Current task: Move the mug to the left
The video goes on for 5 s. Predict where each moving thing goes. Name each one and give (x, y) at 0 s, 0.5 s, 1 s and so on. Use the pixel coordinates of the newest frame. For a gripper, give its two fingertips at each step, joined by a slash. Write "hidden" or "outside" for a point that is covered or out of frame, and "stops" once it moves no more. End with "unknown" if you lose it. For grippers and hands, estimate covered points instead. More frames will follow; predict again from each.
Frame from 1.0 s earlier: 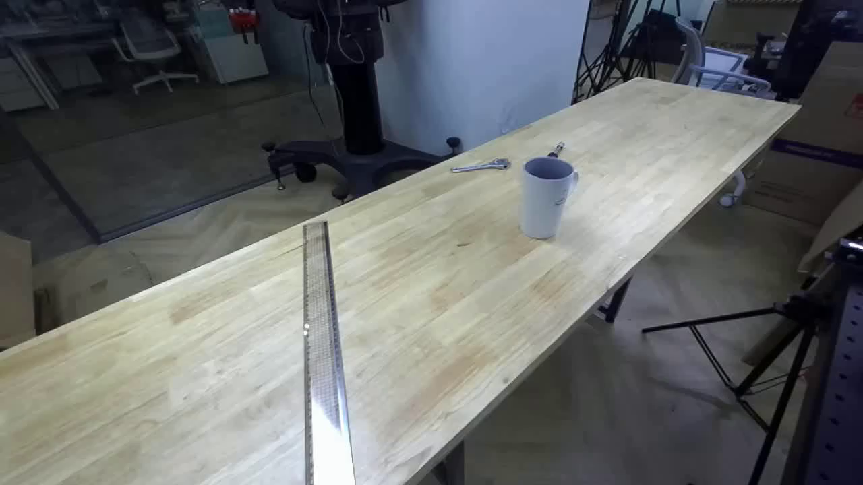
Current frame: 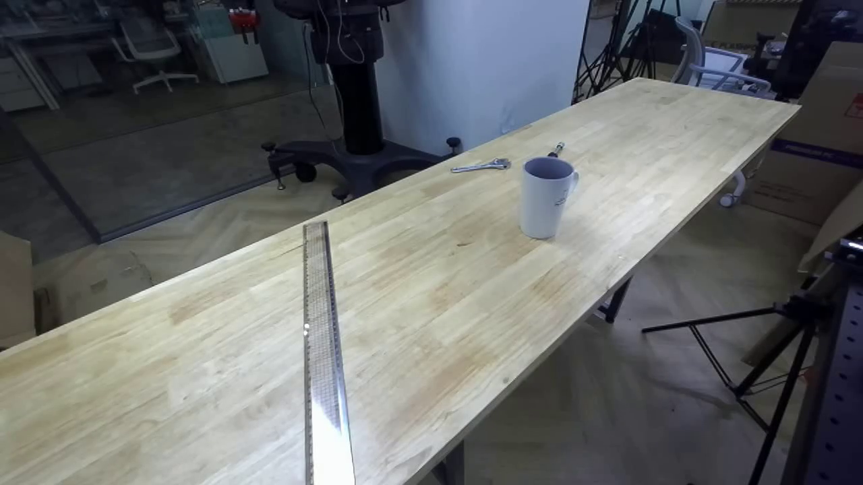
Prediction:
gripper: outside outside (620, 35)/(582, 52) (607, 73)/(575, 93) (594, 89)/(561, 104) (566, 126)/(535, 134) (552, 149)/(516, 159) (538, 153)/(496, 162) (537, 151)/(489, 157) (543, 163)/(493, 165) (555, 180)/(506, 180)

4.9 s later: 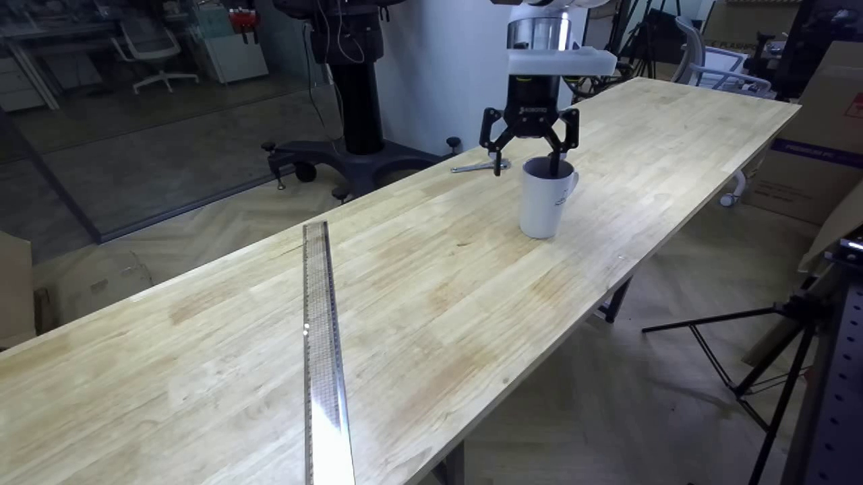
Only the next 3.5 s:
gripper: (552, 176)/(500, 176) (552, 184)/(523, 184) (543, 183)/(537, 183) (545, 179)/(541, 179) (539, 177)/(535, 177) (534, 182)/(529, 182) (534, 170)/(509, 170) (529, 139)/(483, 139)

